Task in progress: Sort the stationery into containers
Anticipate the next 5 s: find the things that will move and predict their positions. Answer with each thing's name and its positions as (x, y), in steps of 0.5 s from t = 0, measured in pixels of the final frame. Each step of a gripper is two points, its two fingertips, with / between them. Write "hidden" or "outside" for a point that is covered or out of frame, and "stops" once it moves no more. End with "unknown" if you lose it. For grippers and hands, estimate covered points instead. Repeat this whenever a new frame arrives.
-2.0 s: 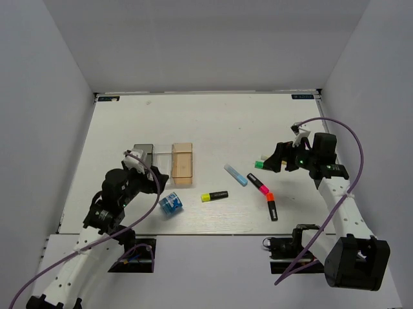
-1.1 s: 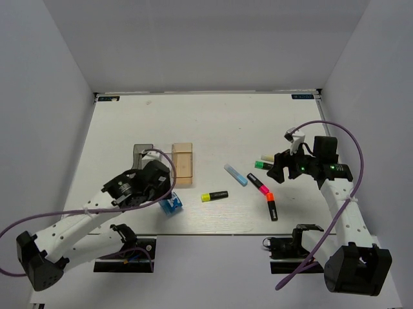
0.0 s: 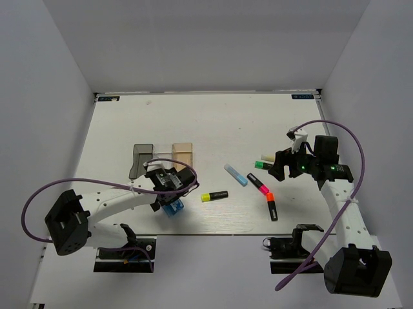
blue round jar: (172, 206) hidden hidden hidden hidden hidden hidden hidden hidden (138, 156) (144, 157)
robot's left gripper: (159, 202)/(178, 191) (156, 208)/(176, 197) (156, 211)/(174, 200) (156, 210)/(174, 198) (157, 208)/(173, 194) (158, 207)/(172, 190) (155, 209)/(169, 192) (154, 209)/(167, 196) (157, 186)/(175, 178) (133, 160)/(149, 155) (137, 159)/(153, 159)
robot's right gripper: (269, 170)/(285, 163) (269, 170)/(285, 163) (269, 170)/(285, 163) (269, 170)/(284, 163) (269, 170)/(284, 163) (268, 171)/(284, 163) (268, 171)/(283, 163) (268, 171)/(283, 163) (275, 167)/(275, 167) (271, 169)/(278, 165) (271, 169)/(278, 165)

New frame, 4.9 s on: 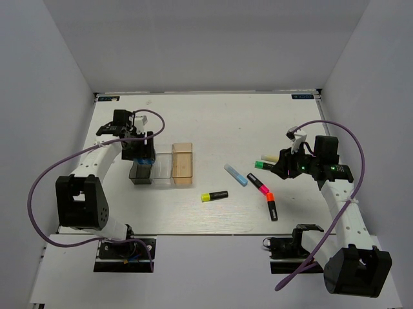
blue round jar: (145, 157) (140, 159) (139, 161) (140, 163) stops
black highlighter with yellow cap: (214, 196) (214, 196) (214, 196) (214, 196) (214, 196) (214, 196) (214, 196) (214, 196) (214, 196) (214, 194) (208, 176)
robot's left gripper: (138, 160)/(154, 159) (134, 160)/(150, 161) (132, 163)/(149, 163) (133, 164)/(149, 164) (130, 165)/(150, 165) (139, 156)/(149, 156) (197, 178)/(208, 192) (215, 184)/(222, 199) (213, 189)/(218, 201) (214, 191)/(217, 197) (211, 173)/(215, 178)
robot's right gripper: (271, 169)/(278, 165) (271, 169)/(278, 165) (271, 169)/(279, 165) (271, 169)/(279, 165) (271, 169)/(279, 165) (275, 167)/(275, 167) (261, 179)/(267, 170) (261, 184)/(262, 179) (261, 185)/(262, 179) (261, 185)/(263, 179) (263, 182)/(263, 182)

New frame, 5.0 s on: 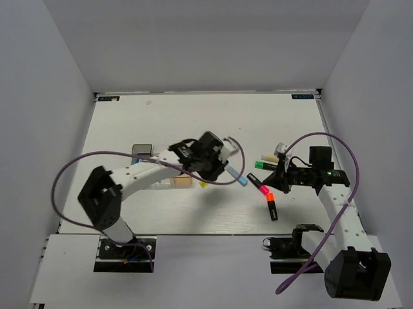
black highlighter with yellow cap: (209, 176) (162, 147) (164, 165) (163, 171) hidden (163, 171) stops
light blue pen: (236, 174) (236, 174) (236, 174) (236, 174) (236, 174) (237, 173) (236, 177) (194, 157) (183, 152) (183, 156) (183, 164)
robot's left gripper: (211, 173)/(215, 178) (159, 145)/(166, 145) (156, 158)/(168, 159) (172, 166)/(178, 168) (161, 182)/(178, 194) (156, 180)/(175, 191) (154, 179)/(173, 190) (150, 178)/(170, 188) (148, 178)/(168, 187) (148, 178)/(168, 187) (160, 184)/(160, 184)
robot's right gripper: (263, 182)/(263, 182) (263, 178)/(264, 176) (260, 182)/(269, 171) (260, 165)/(262, 164) (233, 175)/(239, 168) (235, 174)/(238, 170) (234, 177)/(236, 174) (188, 154)/(191, 152) (180, 151)/(183, 151) (179, 153)/(185, 152) (206, 151)/(206, 151)

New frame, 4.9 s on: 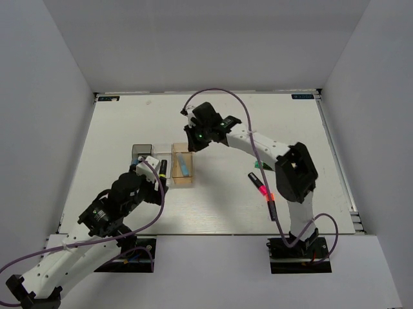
pale yellow pen: hidden hidden (275, 159) (275, 159) (275, 159) (275, 162) (265, 157) (216, 153) (186, 154) (186, 162) (187, 164)
robot's left gripper: (150, 179)/(167, 187) (155, 184)/(174, 195) (156, 185)/(175, 196) (157, 185)/(176, 196) (157, 185)/(176, 196) (157, 185)/(176, 196) (157, 185)/(176, 196) (156, 181)/(175, 193) (155, 181)/(174, 192) (155, 181)/(174, 192) (186, 186)/(186, 186)
robot's right gripper: (189, 149)/(189, 149) (258, 165)/(260, 163) (271, 156)/(276, 149) (268, 159)/(272, 151) (268, 163)/(272, 156) (271, 162)/(271, 161) (260, 155)/(261, 154) (191, 147)/(192, 147) (183, 149)/(185, 149) (177, 154)/(185, 153) (213, 136)/(213, 136)

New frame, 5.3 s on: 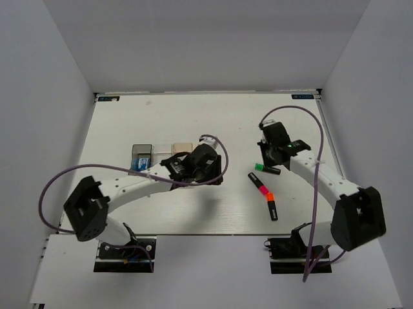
black highlighter with pink cap: (258, 183) (258, 183) (258, 183) (257, 184) (242, 189) (231, 192) (230, 192) (230, 192) (229, 191) (227, 192) (184, 164)
robot's left gripper: (211, 178)/(223, 179) (237, 181)/(251, 174) (259, 179)/(261, 178) (265, 181)/(265, 181) (252, 190)/(252, 190) (235, 188)/(243, 186) (222, 188)/(230, 189) (221, 194)/(233, 195) (223, 196)/(235, 196) (223, 196)/(229, 197) (195, 164)/(202, 164)
robot's right gripper: (268, 161)/(268, 161) (281, 161)/(289, 160) (286, 157)/(295, 156) (287, 157)/(296, 156) (287, 157)/(296, 156) (284, 158)/(294, 157) (281, 160)/(292, 159) (281, 160)/(292, 159) (280, 160)/(291, 159) (275, 161)/(293, 159) (265, 169)/(277, 163)

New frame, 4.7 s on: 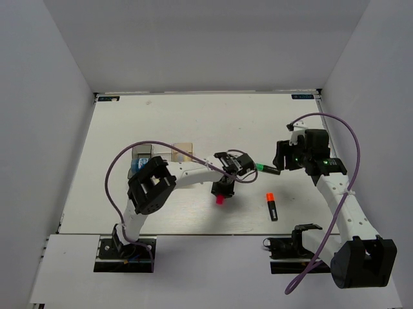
black highlighter with pink cap: (223, 191) (167, 151) (162, 158) (164, 166) (166, 170) stops
black highlighter with green cap: (268, 169) (268, 169) (268, 169) (268, 169) (268, 169) (268, 167) (263, 164) (214, 146) (178, 147) (162, 155) (163, 164)
robot's left gripper: (218, 195)/(224, 196) (164, 155)/(171, 154) (157, 163)/(164, 163) (155, 159)/(170, 157) (156, 183)/(173, 185) (152, 192)/(170, 195) (150, 193)/(168, 196) (149, 192)/(168, 195) (149, 188)/(167, 191) (150, 187)/(168, 189) (159, 188)/(162, 189)
robot's right gripper: (274, 161)/(287, 159) (267, 170)/(267, 170) (261, 176)/(269, 171) (267, 177)/(278, 172) (267, 168)/(274, 160) (263, 168)/(266, 162) (262, 166)/(264, 161) (210, 146)/(212, 143) (161, 145)/(165, 145) (156, 146)/(160, 146) (160, 149)/(160, 149)

